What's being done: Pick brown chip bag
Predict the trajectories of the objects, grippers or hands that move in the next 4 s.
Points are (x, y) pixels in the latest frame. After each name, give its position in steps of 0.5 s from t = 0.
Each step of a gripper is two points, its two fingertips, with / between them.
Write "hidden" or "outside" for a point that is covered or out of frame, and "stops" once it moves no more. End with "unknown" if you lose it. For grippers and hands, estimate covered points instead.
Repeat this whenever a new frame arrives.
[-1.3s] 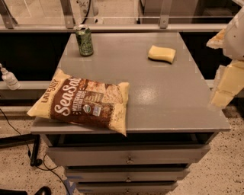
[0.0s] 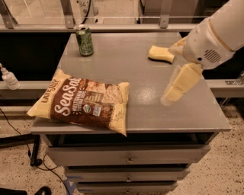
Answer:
brown chip bag: (84, 102) (84, 102) (84, 102) (82, 103) (74, 109) (76, 103) (89, 91) (107, 75) (122, 55)
robot gripper with yellow fingers: (165, 103)/(169, 50) (140, 110)/(148, 62) (115, 118)/(126, 73) (104, 118)/(117, 81) (96, 113)/(106, 91) (99, 104)/(104, 93) (109, 87)/(112, 81) (122, 67)/(124, 62) (135, 43)/(137, 39)

